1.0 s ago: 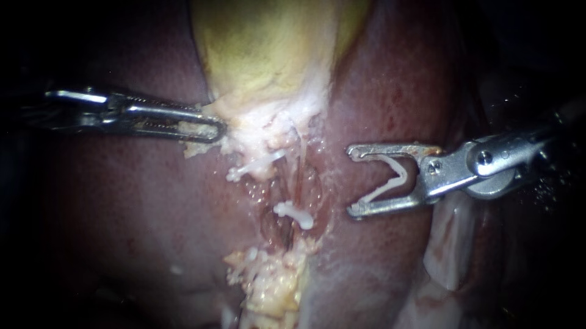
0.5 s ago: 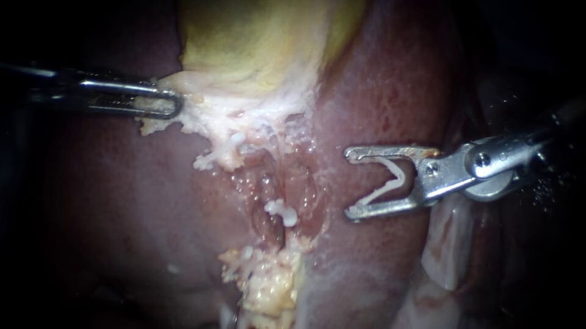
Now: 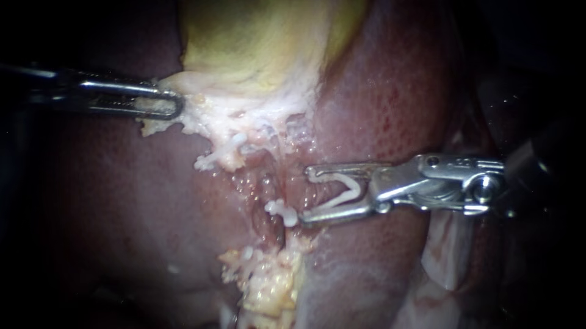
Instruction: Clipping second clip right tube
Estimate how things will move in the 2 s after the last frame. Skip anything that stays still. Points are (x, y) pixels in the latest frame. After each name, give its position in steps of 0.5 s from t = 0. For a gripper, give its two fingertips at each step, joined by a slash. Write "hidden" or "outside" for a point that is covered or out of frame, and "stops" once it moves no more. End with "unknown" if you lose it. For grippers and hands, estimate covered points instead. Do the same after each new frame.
white surgical clip: (335, 191) (298, 194) (286, 212) (280, 218) (279, 219)
right gripper: (306, 172)/(300, 219) (270, 177)/(262, 219) (259, 195)/(254, 235) (248, 210)/(245, 234) (244, 214)/(244, 230)

